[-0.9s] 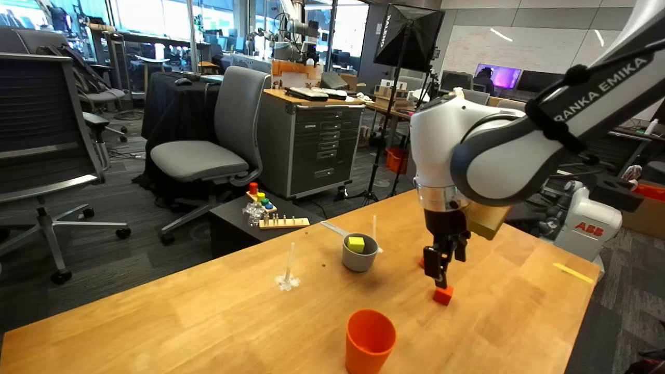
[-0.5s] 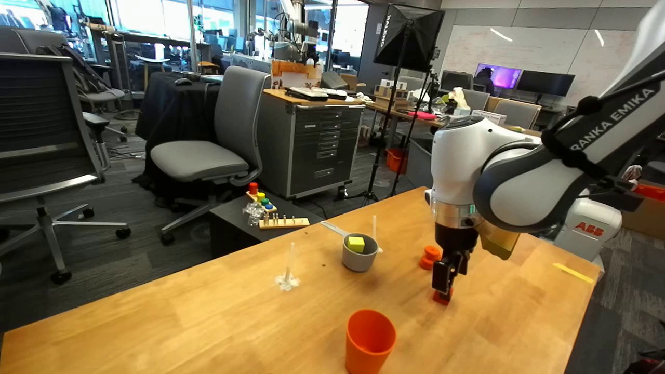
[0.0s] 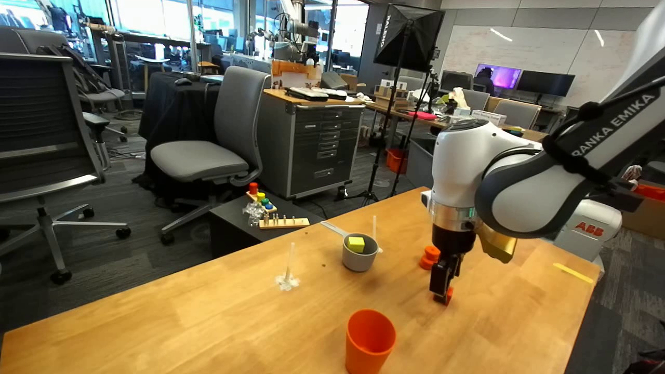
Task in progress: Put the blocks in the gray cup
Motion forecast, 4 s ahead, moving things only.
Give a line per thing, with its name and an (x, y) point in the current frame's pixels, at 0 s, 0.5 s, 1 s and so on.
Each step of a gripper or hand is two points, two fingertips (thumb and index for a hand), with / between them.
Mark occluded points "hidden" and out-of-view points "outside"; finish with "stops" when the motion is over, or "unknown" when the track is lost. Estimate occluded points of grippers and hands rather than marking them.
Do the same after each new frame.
red block: (443, 295) (443, 295) (441, 295) (423, 281) (399, 248) (387, 230) (378, 235) (370, 246) (366, 252)
human hand: outside outside outside outside (663, 201)/(652, 212) (635, 214)/(618, 224) (636, 215)/(615, 221) (645, 212)/(621, 213) (649, 210)/(625, 209)
gripper: (453, 275)/(441, 301) (453, 287)/(444, 308) (450, 295)/(445, 305) (432, 282)/(428, 292) (408, 249)/(403, 259) (397, 228)/(391, 236) (385, 231)/(378, 239) (376, 234)/(366, 245) (374, 225)/(355, 245)

